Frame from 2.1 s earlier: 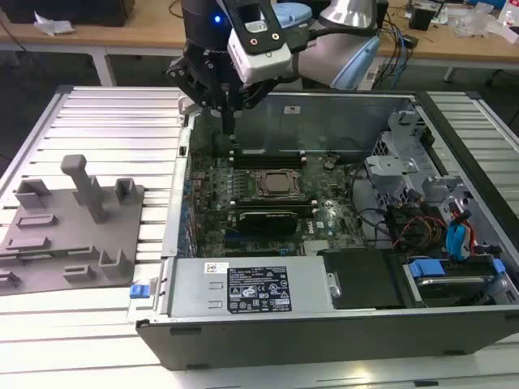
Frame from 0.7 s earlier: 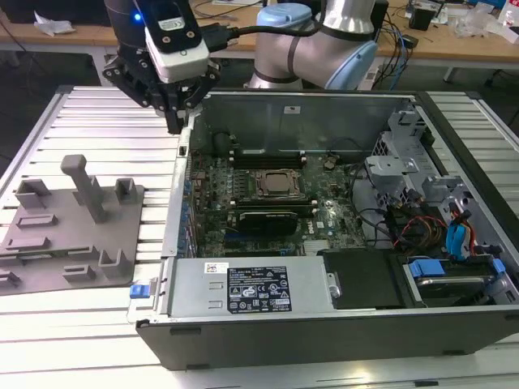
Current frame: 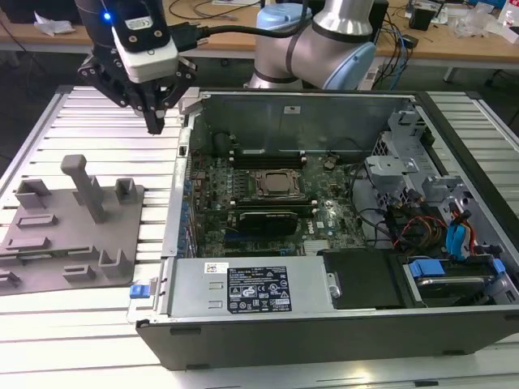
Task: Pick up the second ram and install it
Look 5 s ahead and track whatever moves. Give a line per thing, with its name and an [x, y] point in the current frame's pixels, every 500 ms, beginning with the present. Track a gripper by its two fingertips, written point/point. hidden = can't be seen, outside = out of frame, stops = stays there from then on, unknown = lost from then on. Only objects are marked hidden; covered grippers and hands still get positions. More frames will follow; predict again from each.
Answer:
black robot gripper: [152, 133]/[158, 133] [140, 133]/[146, 133] [130, 133]/[135, 133] [122, 133]/[127, 133] [106, 133]/[112, 133] [93, 133]/[100, 133] [82, 133]/[89, 133] [69, 133]/[75, 133] [58, 133]/[64, 133] [48, 133]/[55, 133] [39, 133]/[45, 133]

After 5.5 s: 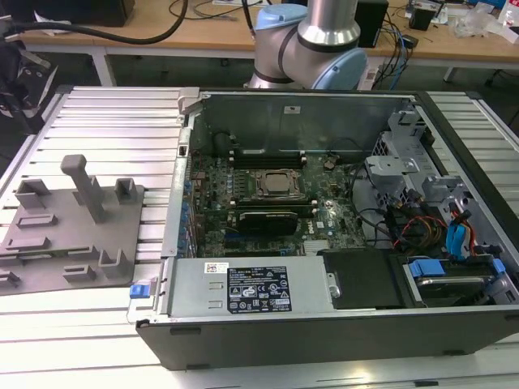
black robot gripper: [29, 133]/[36, 133] [14, 133]/[20, 133] [5, 134]/[11, 134] outside outside outside outside outside outside outside outside

